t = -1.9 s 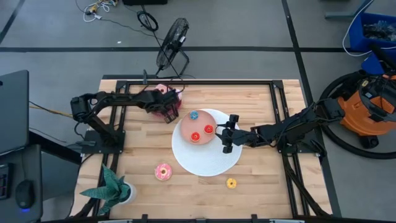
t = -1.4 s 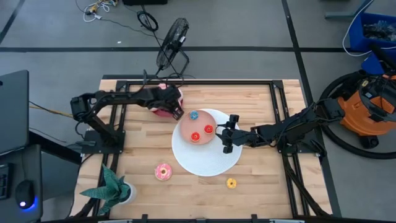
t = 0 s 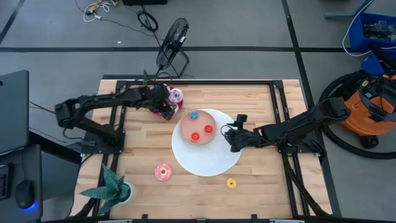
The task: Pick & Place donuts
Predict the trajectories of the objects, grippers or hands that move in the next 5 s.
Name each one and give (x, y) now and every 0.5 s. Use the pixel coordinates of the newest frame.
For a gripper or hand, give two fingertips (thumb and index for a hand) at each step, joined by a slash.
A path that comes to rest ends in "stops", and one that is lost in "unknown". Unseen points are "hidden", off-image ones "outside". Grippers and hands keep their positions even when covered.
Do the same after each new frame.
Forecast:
small yellow donut: (231, 183) (231, 183) (231, 183) (231, 184) (227, 176) (218, 153) (209, 130) (203, 116) stops
robot's left gripper: (164, 108)/(170, 112) (173, 122)/(177, 128) (193, 150)/(196, 157) (195, 151)/(199, 158) (194, 155)/(197, 162) (187, 162)/(191, 169) stops
robot's right gripper: (225, 132)/(226, 124) (240, 148)/(240, 139) (240, 177)/(236, 168) (233, 187)/(229, 179) (233, 184)/(232, 183) (227, 172)/(226, 171) (209, 129)/(209, 128) (203, 117)/(203, 116) (204, 116)/(204, 115) (205, 116)/(205, 114) (204, 116)/(205, 108)

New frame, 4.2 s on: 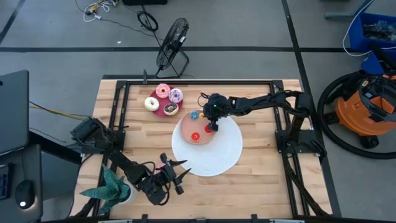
pink sprinkled donut: (163, 172) (163, 172) (163, 172) (163, 172) (163, 172) (163, 172) (163, 172) hidden hidden (165, 96) (164, 97)
robot's left gripper: (187, 161)/(191, 168) (187, 161)/(191, 168) (187, 161)/(191, 168) (183, 164)/(187, 171) (184, 149)/(187, 157) (156, 163)/(161, 167) (155, 165)/(164, 171) (158, 165)/(162, 169) (164, 149)/(164, 149) (155, 104)/(156, 104) (160, 97)/(161, 97)
robot's right gripper: (204, 116)/(204, 115) (205, 118)/(206, 113) (206, 112)/(208, 103) (220, 153)/(218, 145) (226, 164)/(225, 156) stops

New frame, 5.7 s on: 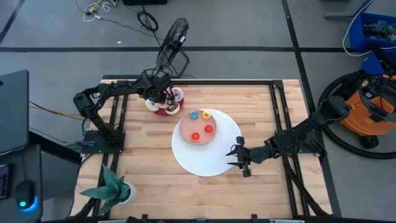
robot's left gripper: (160, 99)/(162, 100) (156, 97)/(163, 99) (154, 100)/(160, 102) (151, 97)/(162, 100) (163, 94)/(172, 100) (182, 117)/(184, 119) (168, 121)/(168, 121) (158, 121)/(158, 121) (152, 119)/(152, 119) (154, 121)/(154, 121) (154, 121)/(154, 121)
robot's right gripper: (227, 164)/(226, 156) (228, 164)/(226, 156) (228, 164)/(226, 156) (228, 164)/(226, 156) (229, 162)/(228, 154) (228, 161)/(226, 156) (245, 145)/(245, 144) (248, 138)/(248, 137) (248, 137)/(248, 137) (246, 117)/(246, 117) (245, 124)/(245, 124)

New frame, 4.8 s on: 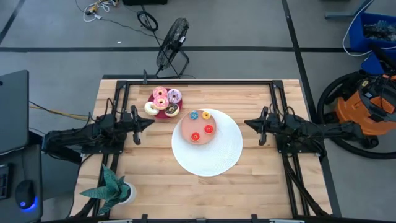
robot's left gripper: (154, 121)/(154, 121) (154, 121)/(154, 122) (156, 121)/(156, 121) (157, 124)/(157, 124) (154, 130)/(154, 130) (153, 138)/(153, 138) (153, 134)/(153, 135) (154, 129)/(154, 129) stops
robot's right gripper: (245, 120)/(245, 120) (244, 129)/(244, 129) (244, 130)/(244, 130) (244, 131)/(244, 130) (244, 134)/(244, 133) (244, 134)/(244, 133) (244, 134)/(244, 133) (244, 134)/(244, 133) (244, 133)/(244, 133) (248, 132)/(248, 131) (248, 132)/(248, 131)

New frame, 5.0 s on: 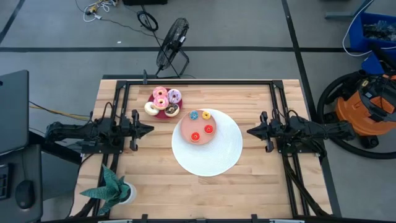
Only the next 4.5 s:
human hand: outside outside outside outside outside outside (1, 202)/(10, 188) (3, 200)/(18, 185) stops

